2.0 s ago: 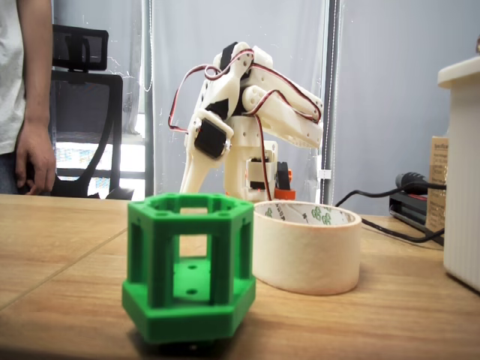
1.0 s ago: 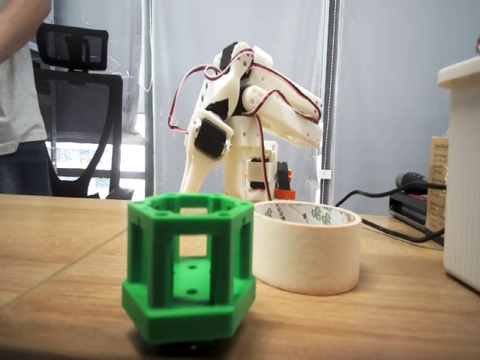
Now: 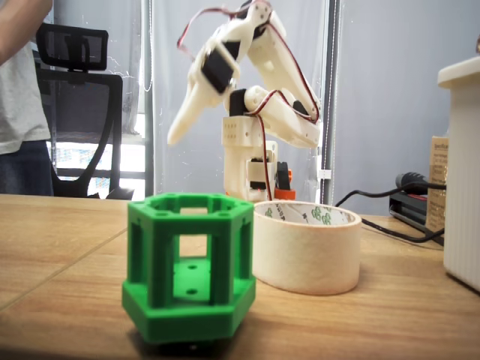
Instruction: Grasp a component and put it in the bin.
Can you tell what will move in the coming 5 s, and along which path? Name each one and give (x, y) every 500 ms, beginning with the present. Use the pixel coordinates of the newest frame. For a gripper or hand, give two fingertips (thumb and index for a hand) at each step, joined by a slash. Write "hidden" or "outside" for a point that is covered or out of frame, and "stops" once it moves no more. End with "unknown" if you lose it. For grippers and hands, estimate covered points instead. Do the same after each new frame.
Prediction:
green hexagonal plastic component: (189, 270) (189, 270) (189, 270) (189, 270) (189, 270) (189, 270) (189, 269) (188, 267) (183, 253) (193, 244) (214, 242)
white robot gripper: (168, 142)/(172, 144) (154, 110)/(158, 113) (140, 78)/(145, 81) (133, 70)/(137, 73) (153, 94)/(160, 96) (177, 152)/(190, 153) (179, 183)/(192, 193) (178, 205)/(191, 216) (175, 211)/(186, 219) (181, 213)/(192, 220) (195, 220)/(208, 229)

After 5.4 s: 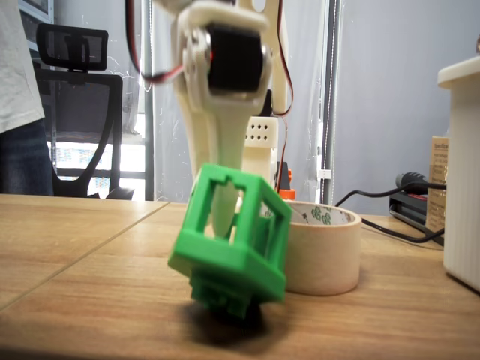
green hexagonal plastic component: (231, 241) (227, 235) (226, 234) (213, 165) (203, 80) (329, 91) (316, 163) (314, 170) (312, 177) (311, 181) (301, 205)
white robot gripper: (206, 225)/(221, 236) (206, 232)/(217, 241) (206, 232)/(217, 241) (204, 127)/(210, 139) (202, 32)/(208, 47) (311, 31)/(332, 40) (297, 122)/(318, 128) (295, 133)/(315, 136) (293, 142)/(312, 143) (291, 150)/(310, 152) (284, 173)/(299, 178)

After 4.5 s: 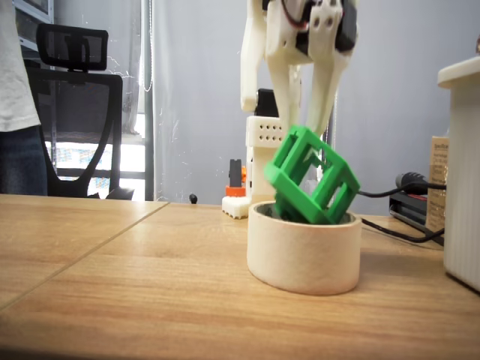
green hexagonal plastic component: (311, 181) (301, 205) stops
white robot gripper: (291, 150)/(310, 152) (284, 173)/(299, 178) (288, 149)/(310, 150) (252, 105)/(271, 106) (190, 47)/(197, 52) (125, 80)/(129, 84) (131, 130)/(135, 133) (143, 173)/(148, 176) (162, 207)/(166, 209) (180, 219)/(185, 220) (180, 219)/(185, 220)

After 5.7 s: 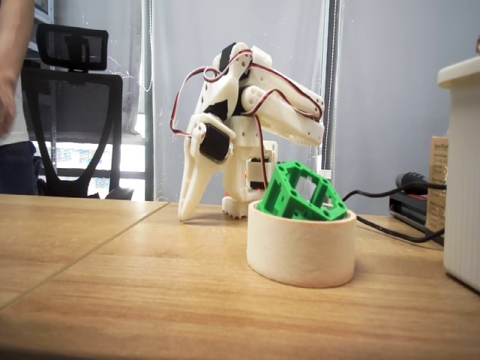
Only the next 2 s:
human hand: (0, 124)/(2, 137) (0, 149)/(16, 164) (1, 173)/(30, 192) (1, 175)/(28, 193) (1, 176)/(25, 194)

